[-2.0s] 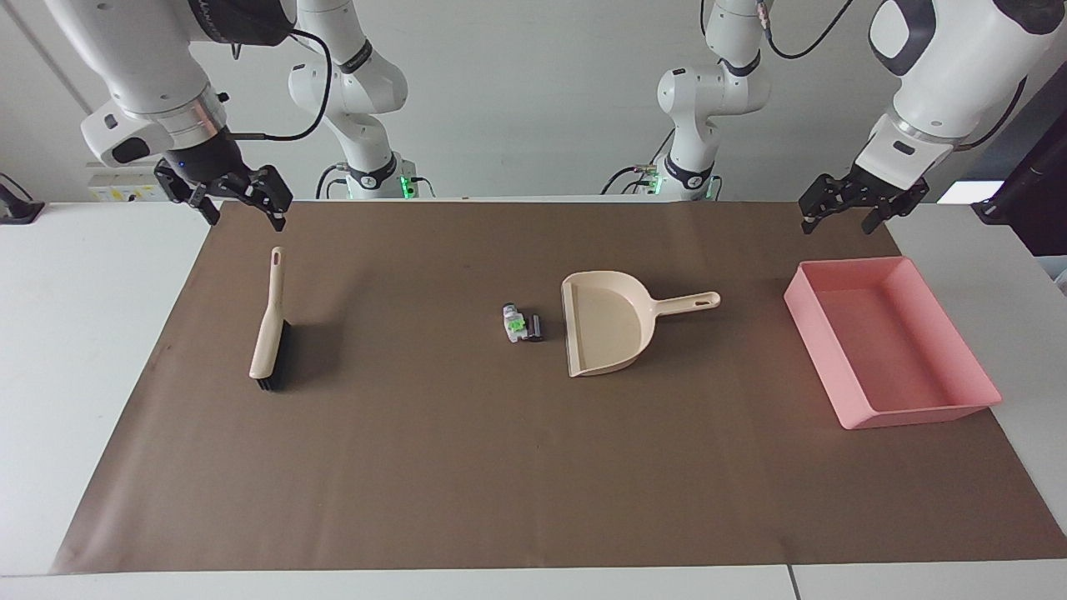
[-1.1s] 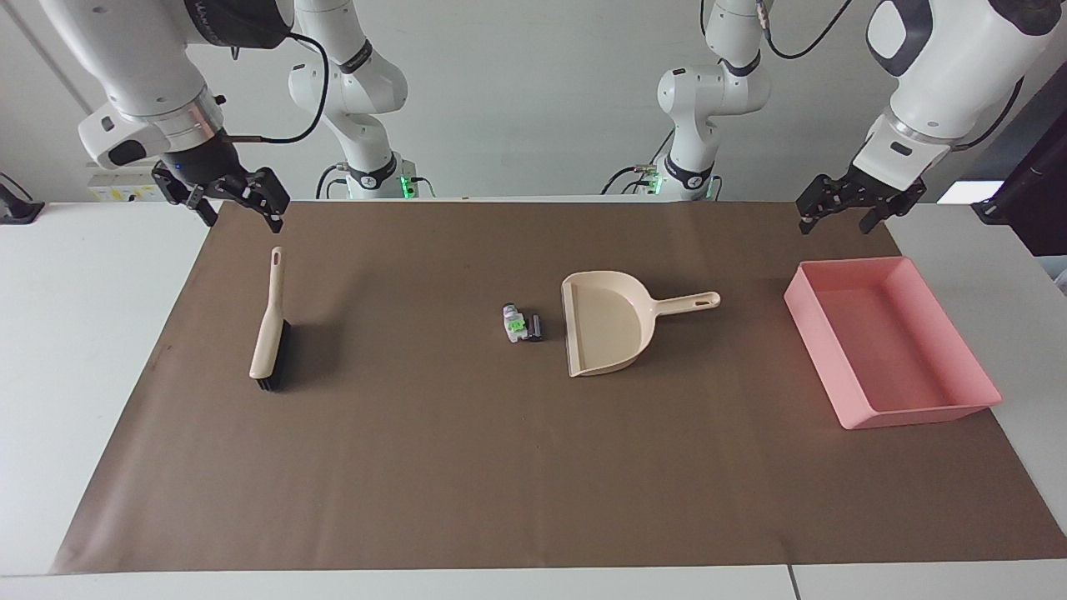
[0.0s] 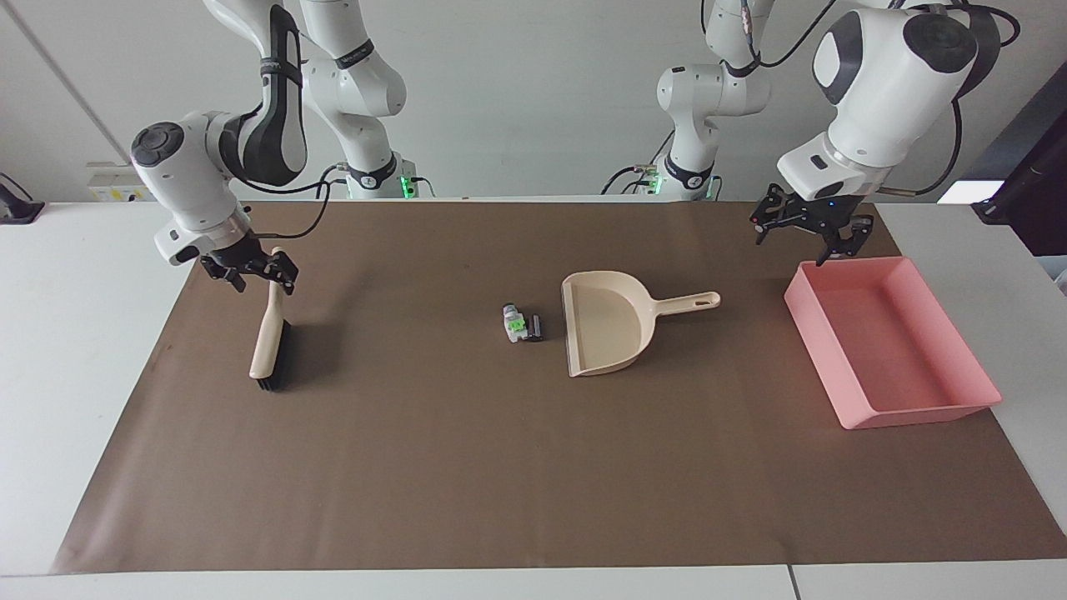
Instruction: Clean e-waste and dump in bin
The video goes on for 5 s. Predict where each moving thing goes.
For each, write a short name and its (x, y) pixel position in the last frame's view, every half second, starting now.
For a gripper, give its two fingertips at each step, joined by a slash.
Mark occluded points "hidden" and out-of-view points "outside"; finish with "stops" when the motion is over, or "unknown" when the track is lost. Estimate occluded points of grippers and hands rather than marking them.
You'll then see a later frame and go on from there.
beige hand brush: (272, 328) (272, 328) (272, 328) (272, 328) (270, 328) (270, 322) (336, 315) (432, 305) (474, 301) (538, 296) (577, 284)
grey-green electronic part: (514, 323) (514, 323) (514, 323) (514, 323) (514, 323) (514, 323) (514, 323) (514, 323) (520, 322) (560, 316) (600, 309)
black capacitor: (533, 328) (533, 328) (533, 328) (533, 328) (533, 328) (533, 328) (533, 328) (533, 328) (540, 328) (578, 326) (624, 326)
robot's left gripper: (765, 241)/(820, 260) (718, 270)/(755, 303) (691, 288)/(714, 321) (671, 293)/(686, 325) (669, 299)/(679, 321) (672, 304)/(677, 317) (683, 293)/(689, 306) (667, 304)/(671, 318) stops
robot's right gripper: (244, 290)/(288, 293) (252, 292)/(296, 294) (254, 293)/(295, 294) (262, 293)/(294, 293) (274, 293)/(286, 293) (272, 286)/(284, 285) (328, 275)/(341, 275) (428, 266)/(440, 266) (466, 267)/(478, 268) (526, 267)/(537, 266) (575, 251)/(586, 249)

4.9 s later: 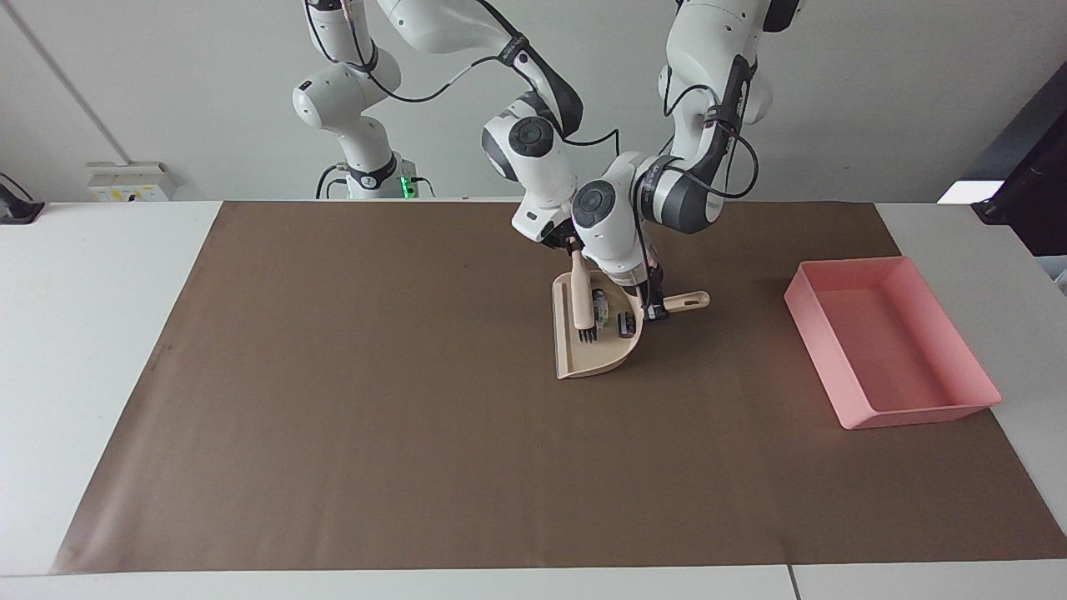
beige hand brush: (580, 287) (563, 273) (469, 268) (334, 297) (311, 308) (303, 312) (304, 312) (294, 318) (289, 326) stops
beige dustpan: (609, 322) (607, 322) (622, 327) (636, 327) (648, 332) (672, 336) (694, 329) (742, 310) (813, 295) (878, 288) (933, 286)
grey-green electronic part: (600, 308) (599, 310) (614, 315) (626, 314) (638, 320) (663, 323) (683, 316) (726, 296) (794, 281) (859, 275) (911, 272)
black capacitor: (625, 325) (622, 328) (635, 330) (636, 329) (648, 333) (674, 336) (697, 329) (743, 310) (826, 300) (899, 295) (957, 287)
robot's left gripper: (662, 304)/(665, 317) (661, 311)/(663, 325) (676, 310)/(678, 325) (688, 308)/(691, 323) (698, 312)/(701, 326) (731, 313)/(737, 328) (748, 302)/(755, 317) (801, 276)/(810, 291) (866, 257)/(876, 272) (937, 249)/(950, 264) (984, 235)/(1000, 248)
robot's right gripper: (573, 254)/(584, 252) (554, 237)/(566, 235) (461, 228)/(474, 227) (328, 254)/(341, 254) (299, 272)/(312, 272) (301, 273)/(314, 272) (302, 273)/(314, 272) (292, 282)/(304, 282) (287, 293)/(299, 293) (276, 294)/(307, 294) (237, 294)/(289, 296)

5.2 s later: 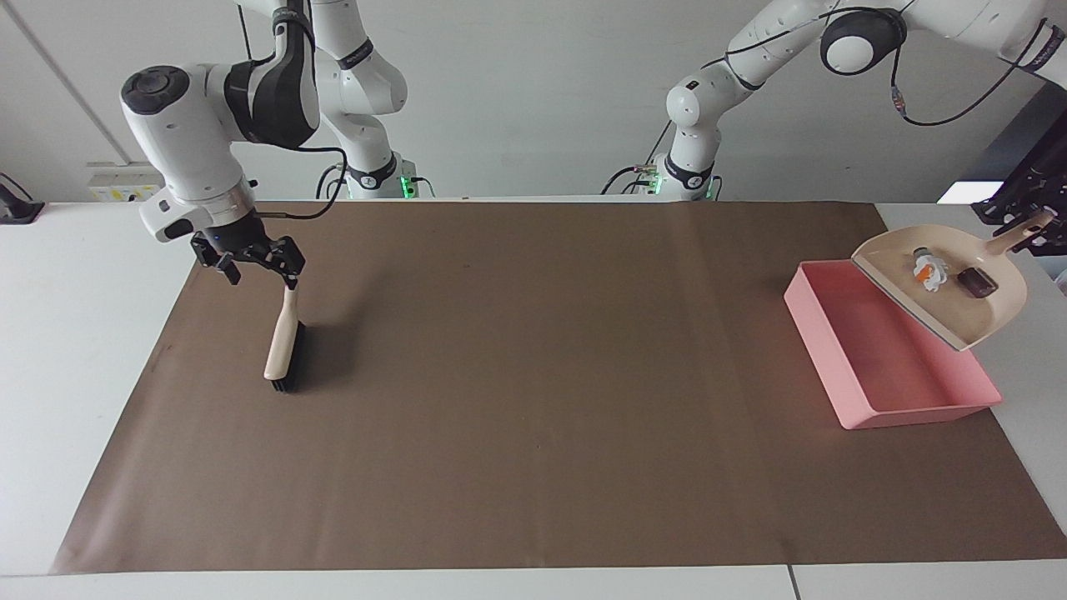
beige dustpan: (952, 283) (955, 297) (953, 302) (968, 297) (990, 283) (979, 281) (936, 283) (840, 291) (718, 303) (669, 309) (651, 313)
grey-green electronic part: (929, 270) (934, 284) (877, 304) (838, 321) stops
black capacitor: (977, 282) (964, 299) (886, 321) (841, 338) stops
robot's left gripper: (1002, 233)/(1019, 245) (1014, 245)/(1031, 258) (1016, 263)/(1029, 277) (1039, 247)/(1051, 262) (1061, 226)/outside (1060, 224)/outside (1014, 226)/(1025, 243) (918, 237)/(926, 254) (775, 274)/(777, 290) (715, 281)/(717, 297) (701, 290)/(703, 306)
robot's right gripper: (237, 281)/(290, 286) (210, 222)/(267, 232) (213, 209)/(272, 219) (206, 210)/(264, 220) (215, 195)/(275, 204) (213, 194)/(273, 203) (212, 194)/(271, 203) (210, 195)/(269, 205) (209, 196)/(269, 206) (217, 199)/(277, 207) (223, 207)/(284, 209)

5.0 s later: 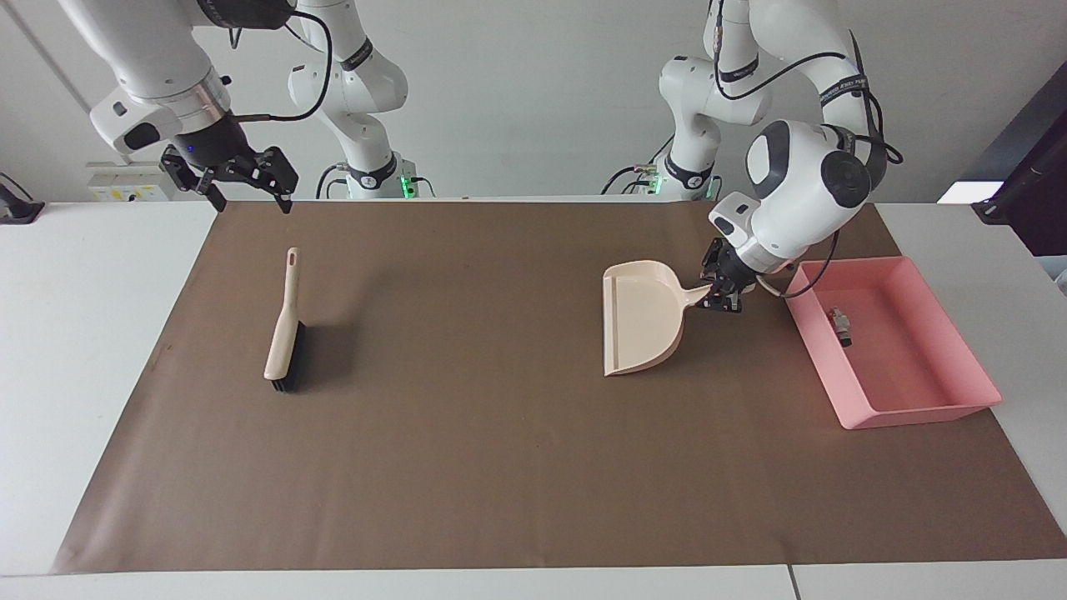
beige dustpan: (652, 313) (644, 315) (636, 310) stops
robot's left gripper: (701, 290)/(703, 305) (696, 297)/(698, 312) (688, 303)/(689, 318) (684, 300)/(686, 315) (676, 278)/(697, 311) (688, 278)/(732, 295) (758, 279)/(808, 282) (834, 254)/(884, 250) (847, 246)/(898, 242) (829, 221)/(881, 218) (834, 196)/(889, 194)

